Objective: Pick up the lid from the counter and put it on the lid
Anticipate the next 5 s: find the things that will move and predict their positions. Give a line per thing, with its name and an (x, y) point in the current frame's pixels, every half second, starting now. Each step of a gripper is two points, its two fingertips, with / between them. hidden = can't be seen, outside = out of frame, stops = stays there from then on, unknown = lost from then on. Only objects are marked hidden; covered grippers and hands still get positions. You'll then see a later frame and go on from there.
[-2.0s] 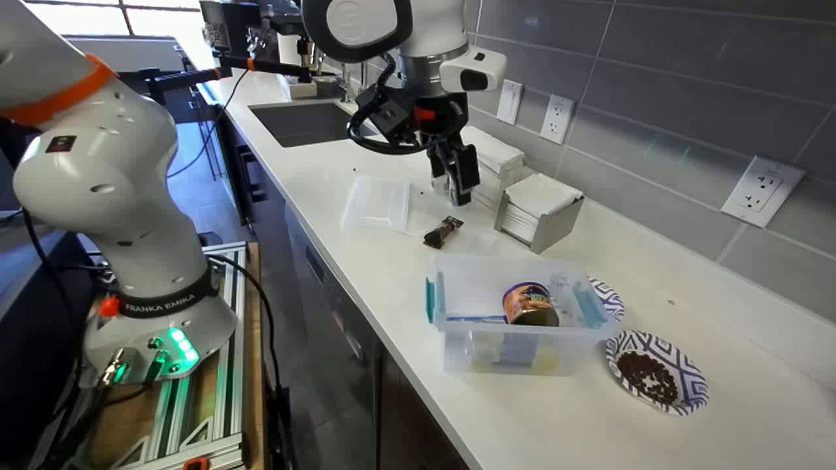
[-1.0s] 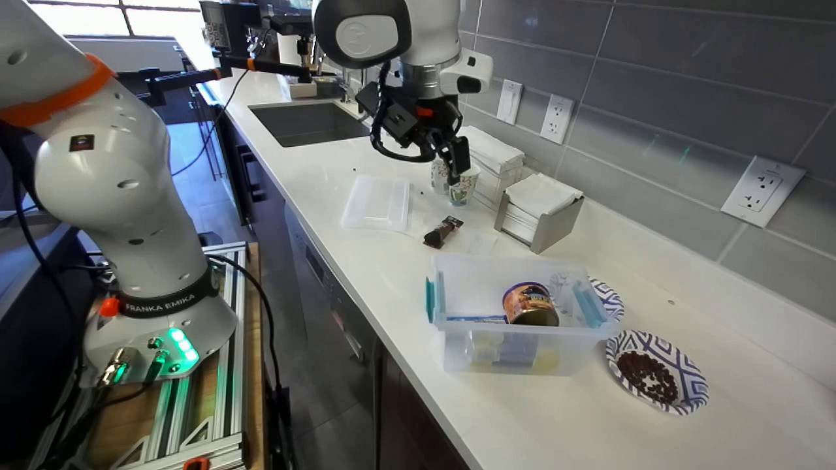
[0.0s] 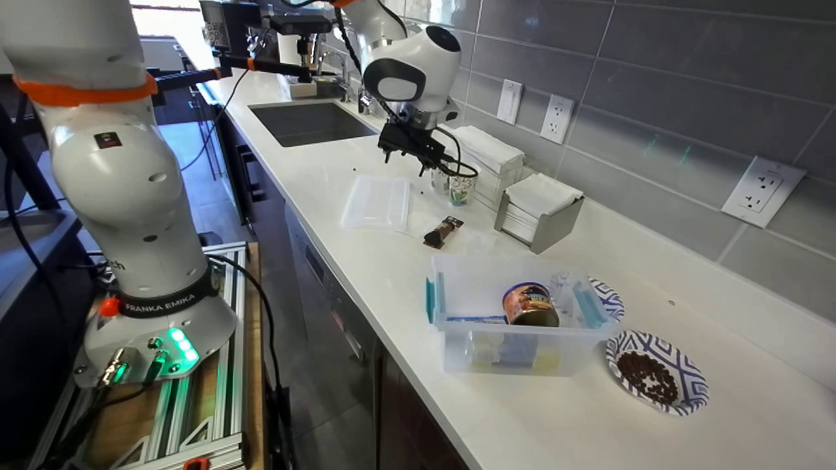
gripper: (419, 174)/(388, 162) (420, 188)/(390, 182) (421, 196)/(392, 190) (414, 202)/(390, 197) (411, 203)/(397, 200) (407, 202)/(402, 201) (407, 201)/(402, 200) (408, 194)/(403, 193) (412, 191)/(407, 189) (417, 198)/(397, 191) (414, 204)/(386, 193)

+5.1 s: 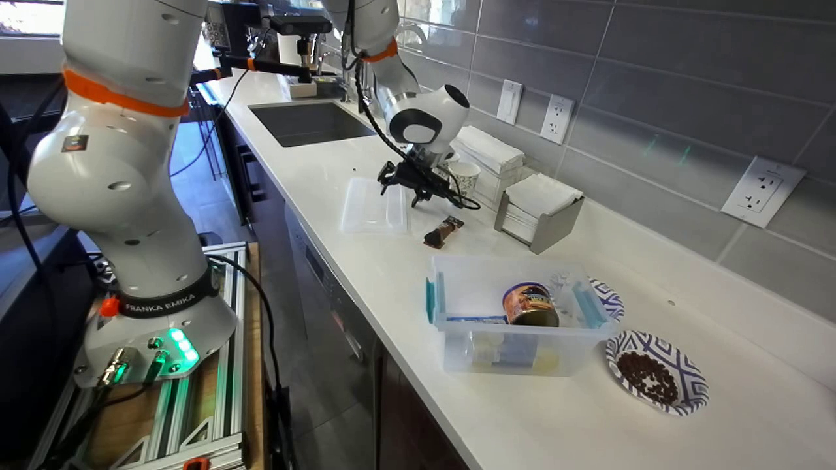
gripper: (411, 204)/(383, 194) (409, 205)/(381, 195) (403, 204)/(376, 193) (399, 209)/(372, 198) (395, 213)/(371, 203) (393, 208)/(381, 203) (393, 204)/(388, 202) (397, 199)/(393, 197) (406, 183)/(401, 181) (406, 186)/(393, 179) (401, 200)/(375, 177)

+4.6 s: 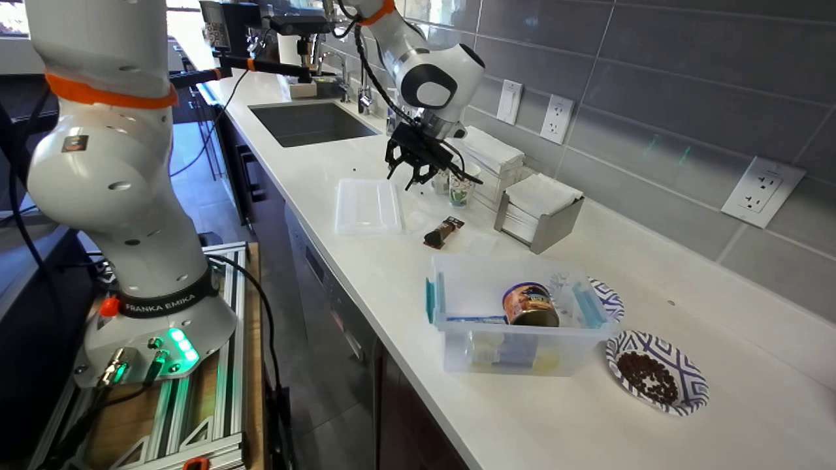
gripper: (406, 188)/(390, 179) (395, 203)/(369, 179) (382, 205)/(359, 179) (370, 218)/(354, 190) (364, 236)/(352, 207) (368, 239)/(357, 214) (369, 236)/(364, 226) (373, 238)/(366, 222) (375, 237)/(371, 225) stops

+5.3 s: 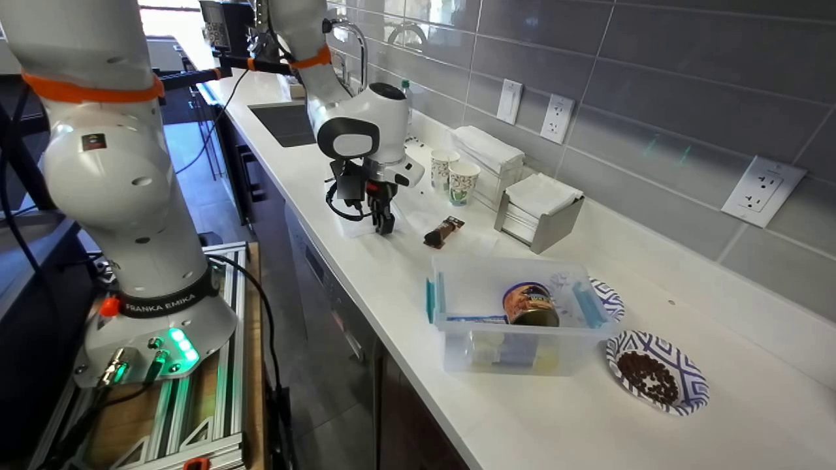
clear plastic lid: (366, 210) (356, 208) (344, 193) (339, 189) (334, 185) (338, 190) (350, 201) (359, 211) (369, 220) (387, 237) (405, 251)
gripper: (379, 233)/(377, 227) (380, 229)/(376, 224) (373, 213)/(369, 208) (371, 204)/(367, 200) (369, 200)/(365, 196) (377, 202)/(372, 199) (400, 205)/(392, 203) (418, 206)/(409, 206) (421, 208)/(411, 207) (451, 231)/(440, 229) (481, 254)/(467, 252)

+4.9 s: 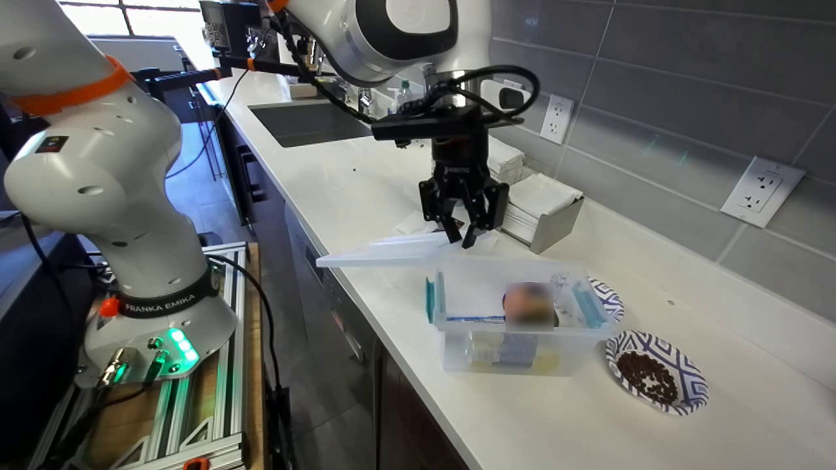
clear plastic lid: (400, 249) (419, 256) (431, 255) (440, 253) (461, 260) (501, 279) (520, 285) (520, 292) stops
gripper: (470, 251)/(457, 249) (512, 257)/(497, 256) (511, 256)/(496, 254) (527, 254)/(512, 251) (555, 269)/(539, 266) (591, 278)/(577, 276) (609, 277)/(597, 277) (600, 277)/(589, 276) (638, 266)/(609, 263) (657, 258)/(586, 245) (647, 188)/(570, 180)

